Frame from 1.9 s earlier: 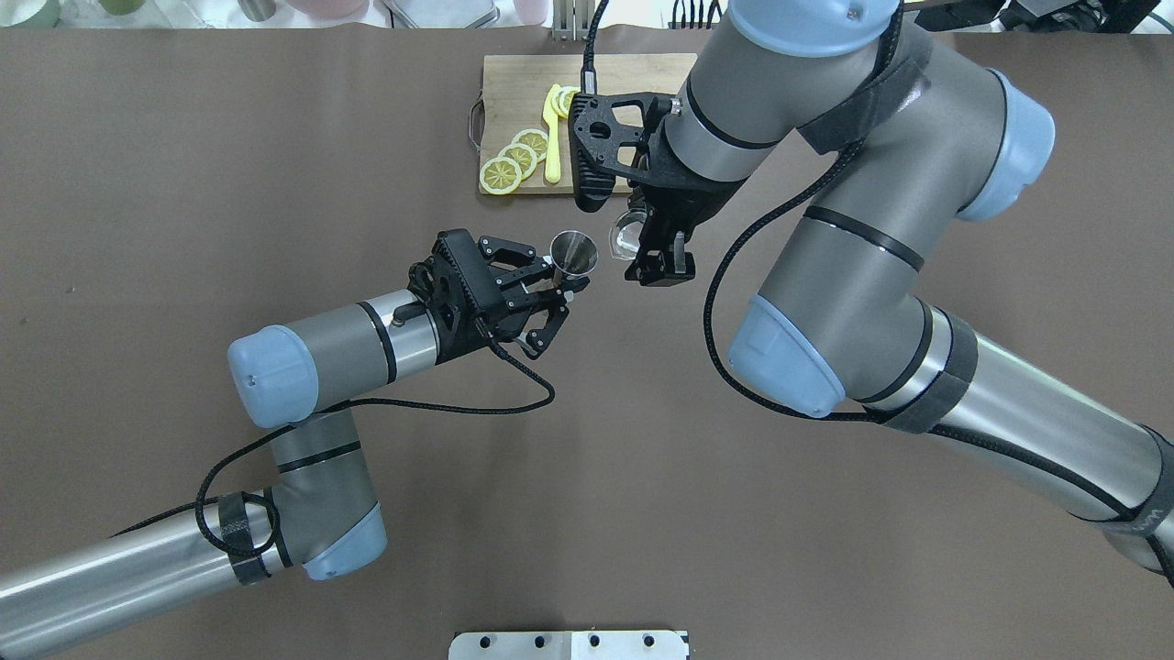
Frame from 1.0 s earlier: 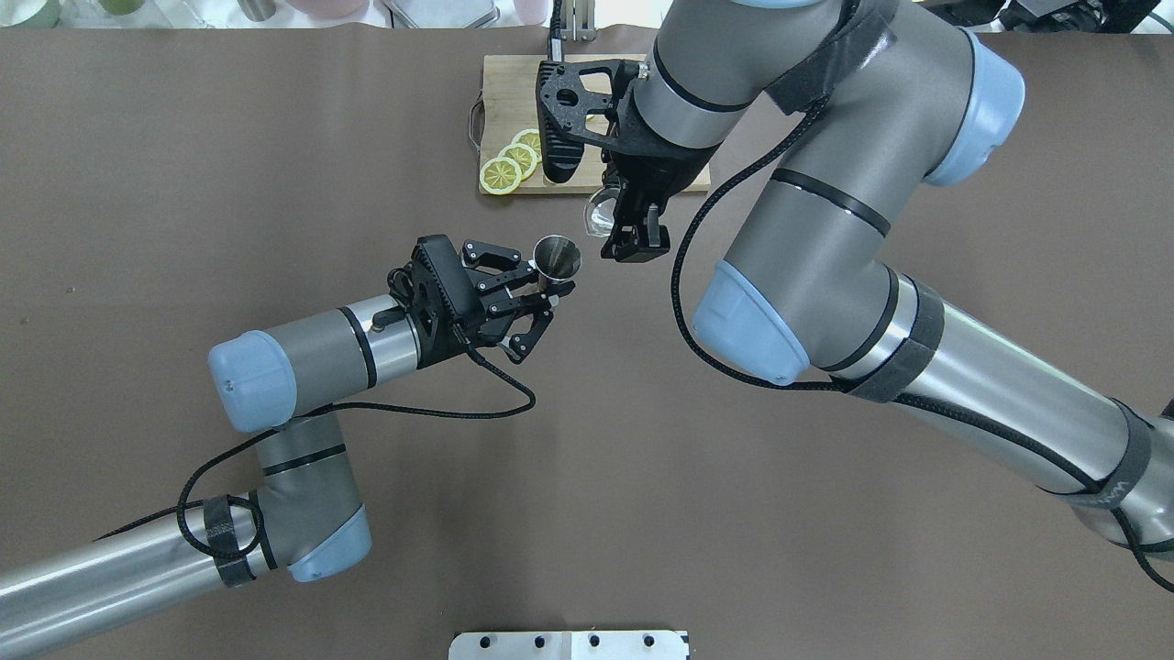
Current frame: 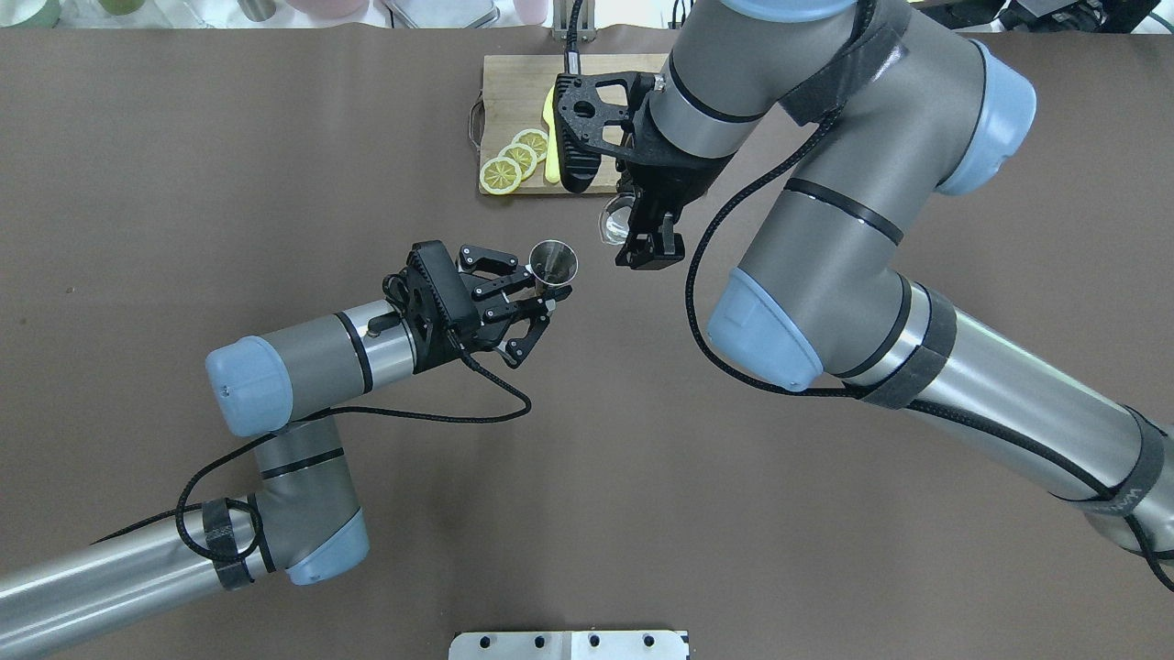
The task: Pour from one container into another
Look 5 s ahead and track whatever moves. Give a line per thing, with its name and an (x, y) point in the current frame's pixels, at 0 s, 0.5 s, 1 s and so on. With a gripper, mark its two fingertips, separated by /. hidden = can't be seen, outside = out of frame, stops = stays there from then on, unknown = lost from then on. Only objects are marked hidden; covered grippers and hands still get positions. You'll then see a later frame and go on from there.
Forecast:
steel jigger: (554, 269) (563, 267) (574, 266) stops
small clear glass cup: (626, 222) (624, 222) (627, 222) (623, 218) (618, 214) (616, 215) (616, 219) (622, 221) (624, 234) (620, 243) (621, 248)

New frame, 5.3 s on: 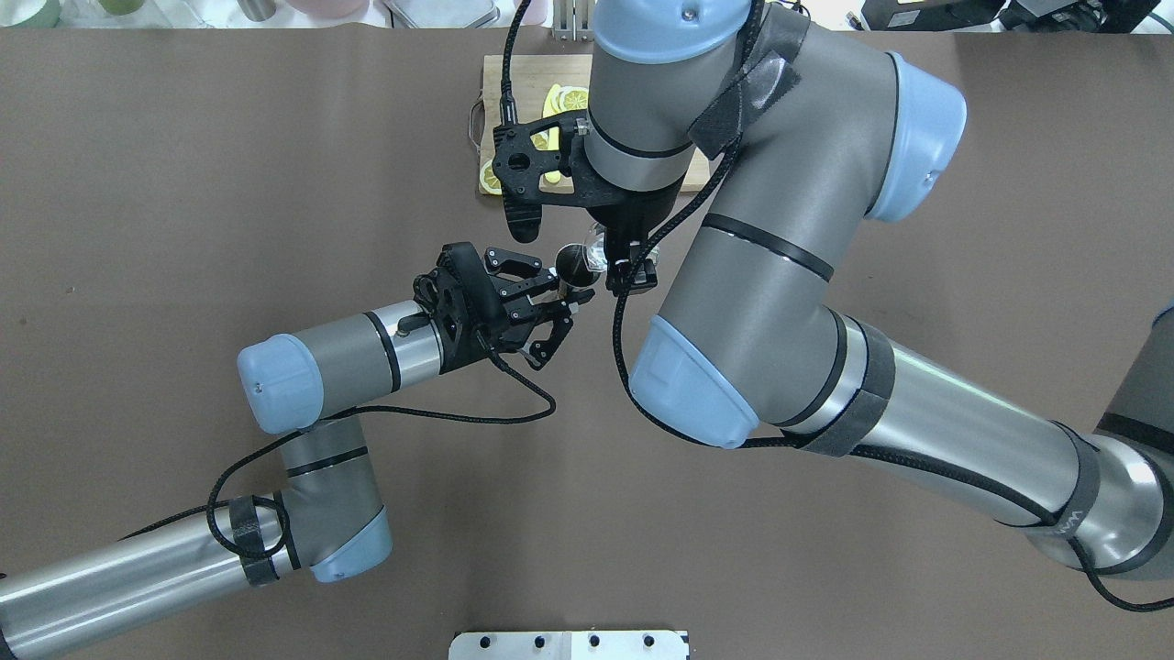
steel jigger: (578, 273) (578, 273) (578, 273) (578, 273) (578, 273) (579, 274) (584, 278) (598, 294) (605, 304) stops
small clear glass cup: (622, 251) (623, 254) (624, 258) (624, 263) (625, 269) (624, 274) (624, 281) (628, 289) stops
robot's left gripper: (588, 278)/(596, 294) (587, 278)/(596, 294) (586, 279)/(594, 294) (587, 280)/(596, 295) (587, 281)/(595, 296) (589, 280)/(597, 295) (593, 282)/(601, 297) (610, 303)/(617, 319) stops
robot's right gripper: (616, 285)/(607, 243) (618, 289)/(608, 246) (618, 289)/(607, 246) (620, 298)/(610, 255) (623, 301)/(613, 259) (626, 304)/(616, 261) (623, 315)/(612, 272) (626, 325)/(615, 282) stops

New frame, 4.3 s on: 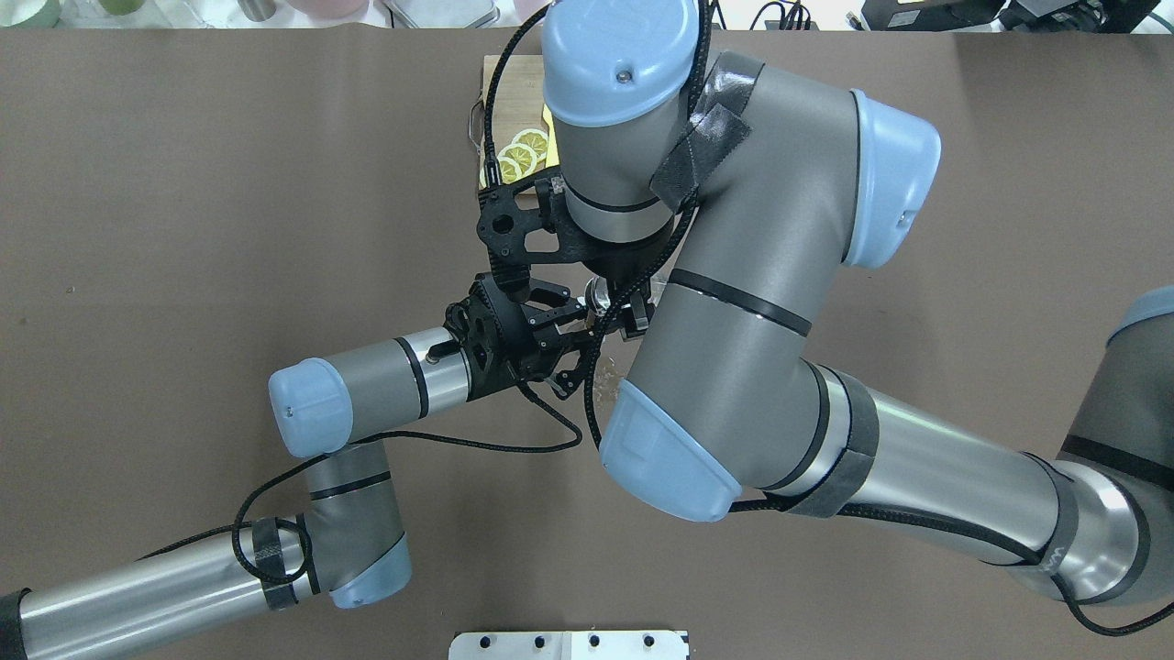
steel jigger: (605, 304) (605, 304) (605, 304) (605, 304) (605, 304) (603, 304) (582, 263) (518, 220) (435, 186) (342, 195) (327, 188)
small clear glass cup: (631, 292) (633, 292) (634, 293) (654, 293) (684, 268) (715, 229) (787, 170) (861, 137) (935, 108) (1000, 90) (1045, 91)
robot's left gripper: (615, 309)/(623, 324) (615, 309)/(623, 325) (615, 309)/(622, 325) (614, 309)/(621, 325) (612, 310)/(620, 326) (611, 306)/(618, 322) (587, 259)/(595, 274) (530, 197)/(540, 212) (463, 181)/(473, 195) (362, 186)/(374, 199) (341, 193)/(354, 204)
robot's right gripper: (630, 327)/(618, 284) (627, 327)/(615, 283) (630, 326)/(618, 282) (649, 326)/(636, 282) (683, 304)/(672, 260) (723, 258)/(714, 214) (787, 209)/(780, 166) (855, 182)/(847, 139) (914, 146)/(906, 105) (977, 127)/(968, 88) (1023, 124)/(1012, 87)

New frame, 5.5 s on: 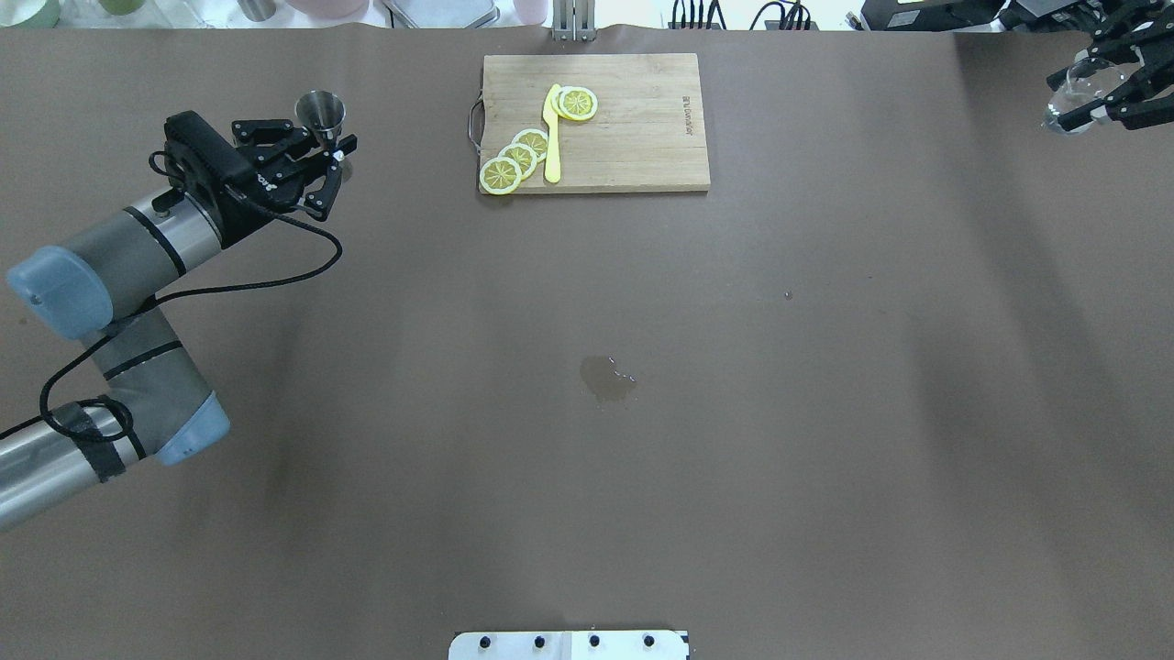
steel jigger: (328, 132) (330, 106) (318, 77) (301, 109) (261, 156) (220, 169) (222, 169) (227, 159) (234, 145) (230, 138) (173, 172)
small clear glass cup: (1080, 97) (1091, 86) (1099, 73) (1095, 61) (1071, 64) (1059, 78) (1080, 120) (1066, 139) (1031, 144) (999, 160) (980, 222)
robot's left gripper: (346, 128)/(358, 140) (350, 105)/(363, 117) (337, 71)/(351, 83) (325, 103)/(339, 112) (279, 152)/(294, 159) (236, 162)/(252, 169) (238, 163)/(253, 169) (269, 170)/(284, 176) (278, 145)/(295, 151) (245, 127)/(264, 132) (182, 160)/(202, 161)
robot's right gripper: (1059, 124)/(1049, 89) (1066, 115)/(1060, 79) (1070, 101)/(1070, 65) (1066, 88)/(1069, 52) (1038, 88)/(1043, 53) (1029, 98)/(1037, 65) (1058, 146)/(1066, 114) (1066, 163)/(1076, 132) (1022, 145)/(1038, 114) (966, 166)/(985, 138) (952, 230)/(971, 203)

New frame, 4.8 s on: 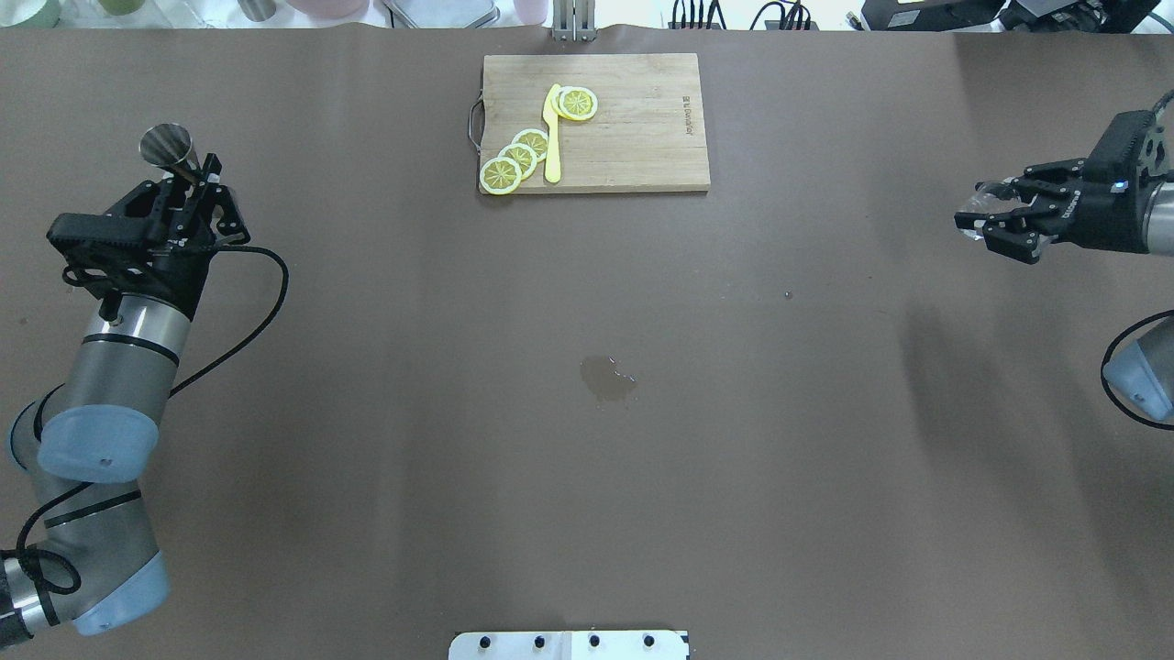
steel jigger: (185, 163) (151, 191) (148, 223) (162, 245) (175, 257) (196, 265) (210, 269) (220, 274) (230, 280) (233, 282) (248, 280)
small clear glass cup: (987, 211) (967, 244) (957, 269) (951, 288) (947, 293) stops
robot's left gripper: (201, 152)/(220, 154) (154, 185)/(174, 184) (154, 209)/(171, 206) (166, 229)/(183, 226) (181, 239)/(197, 236) (199, 249)/(215, 246) (217, 253)/(233, 250) (226, 259)/(242, 256) (234, 265)/(250, 263) (236, 266)/(252, 264) (252, 264)/(268, 261)
robot's right gripper: (956, 215)/(975, 188) (934, 249)/(952, 223) (929, 272)/(948, 246) (926, 292)/(945, 268) (922, 296)/(941, 273) (919, 296)/(938, 272) (918, 294)/(938, 270) (917, 296)/(940, 268) (916, 305)/(953, 261) (922, 293)/(958, 249) (978, 241)/(1015, 199)

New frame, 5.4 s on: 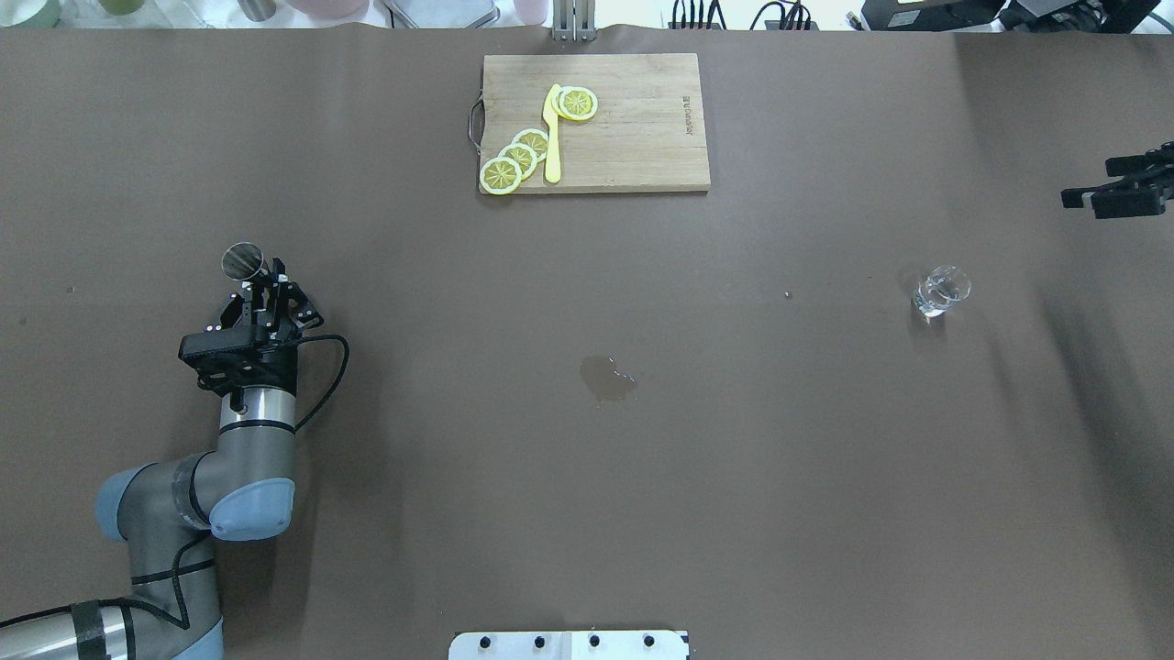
robot's left gripper: (264, 262)/(280, 260) (268, 262)/(283, 260) (266, 262)/(291, 259) (255, 267)/(304, 261) (243, 276)/(313, 269) (257, 294)/(327, 288) (252, 322)/(323, 319) (223, 343)/(297, 342) (168, 350)/(250, 353) (139, 330)/(230, 336) (150, 271)/(244, 280)
robot's right gripper: (1058, 201)/(1099, 170) (1147, 184)/outside outside outside outside outside outside outside stops

